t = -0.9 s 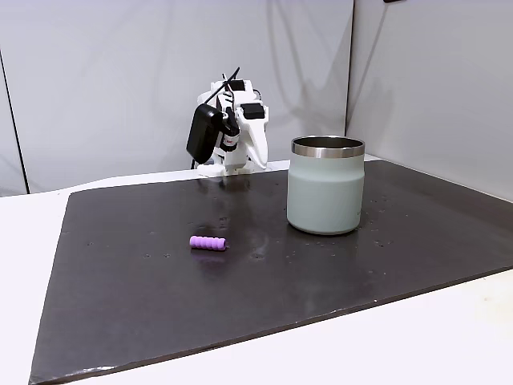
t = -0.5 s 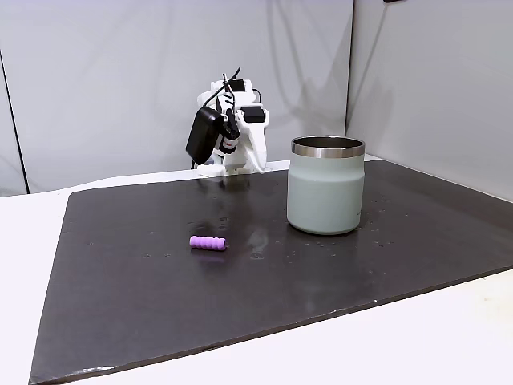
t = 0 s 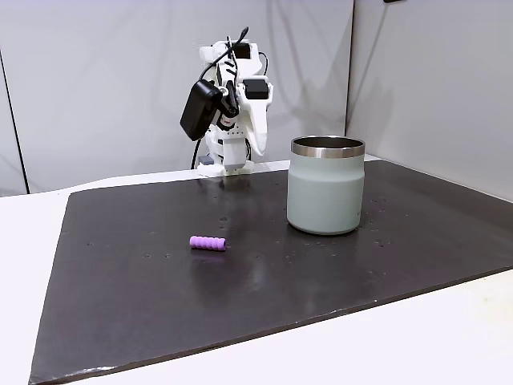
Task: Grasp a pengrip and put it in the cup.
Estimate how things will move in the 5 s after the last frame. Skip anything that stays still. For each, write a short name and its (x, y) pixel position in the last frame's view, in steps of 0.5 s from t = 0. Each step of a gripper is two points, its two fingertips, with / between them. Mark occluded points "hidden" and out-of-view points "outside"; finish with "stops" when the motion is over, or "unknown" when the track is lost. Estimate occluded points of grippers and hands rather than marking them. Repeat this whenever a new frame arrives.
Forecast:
purple pen grip: (208, 243) (208, 243) (208, 243) (208, 243) (207, 244) (206, 245) (209, 240) (225, 213) (270, 162) (323, 108) hidden
white robot gripper: (261, 155)/(257, 153) (254, 154)/(251, 154) (248, 167)/(245, 168) (239, 212)/(237, 208) (226, 224)/(226, 220) (213, 237)/(214, 232) (206, 242)/(208, 236) (221, 216)/(222, 210) (266, 163)/(263, 161) (321, 105)/(312, 109) (322, 95)/(309, 106)

